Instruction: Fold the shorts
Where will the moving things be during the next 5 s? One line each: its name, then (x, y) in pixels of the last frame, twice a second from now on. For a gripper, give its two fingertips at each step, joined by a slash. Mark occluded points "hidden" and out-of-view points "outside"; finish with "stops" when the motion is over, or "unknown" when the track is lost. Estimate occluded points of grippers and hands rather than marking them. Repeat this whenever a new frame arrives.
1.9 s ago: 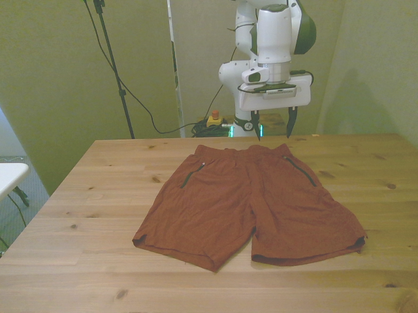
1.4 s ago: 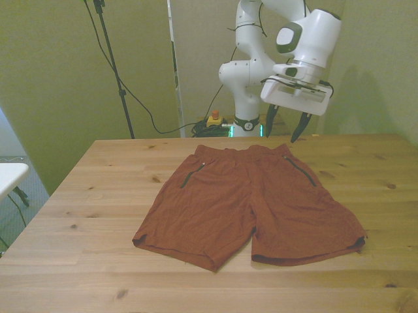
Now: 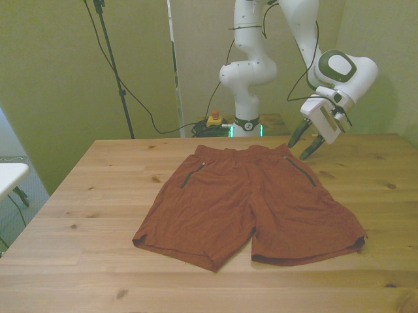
rust-orange shorts: (249, 206) (249, 206) (249, 206) (249, 206) (248, 206) (248, 206) (249, 205) (242, 205) (233, 205) (224, 205) (223, 205)
gripper: (290, 146)/(301, 157) (281, 146)/(292, 158) (285, 146)/(296, 157) (283, 150)/(290, 156) (282, 154)/(284, 156) (281, 157)/(281, 157) (287, 145)/(287, 145) (274, 128)/(274, 128) (223, 124)/(223, 124) (210, 152)/(210, 152) (207, 148)/(213, 147)

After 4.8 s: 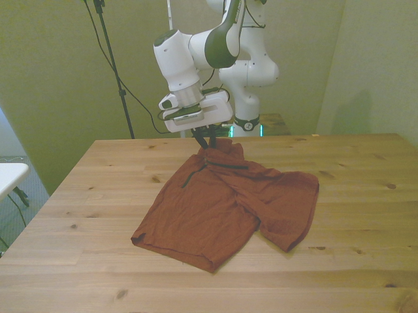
gripper: (209, 150)/(212, 150) (200, 150)/(211, 148) (197, 140)/(218, 135) (237, 141)/(264, 141) (274, 155)/(290, 160) (289, 164)/(299, 173) (295, 173)/(304, 180) (288, 180)/(299, 187) (285, 188)/(296, 194) (286, 193)/(292, 195) (287, 195)/(288, 195)

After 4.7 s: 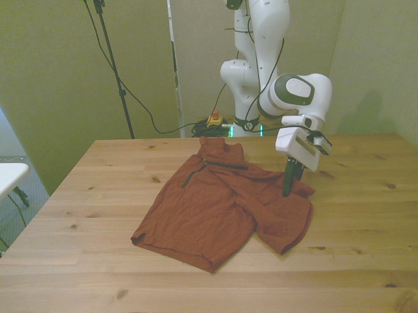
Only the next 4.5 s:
rust-orange shorts: (221, 205) (215, 206) (209, 206) (204, 209) (198, 210) (190, 209) (184, 208) stops
gripper: (287, 194)/(289, 196) (287, 195)/(287, 195) (254, 176)/(254, 176) (201, 182)/(201, 182) (167, 185)/(167, 185) (158, 196)/(158, 196) (143, 193)/(143, 193) (124, 191)/(127, 189) (133, 177)/(149, 174) (226, 132)/(259, 125)

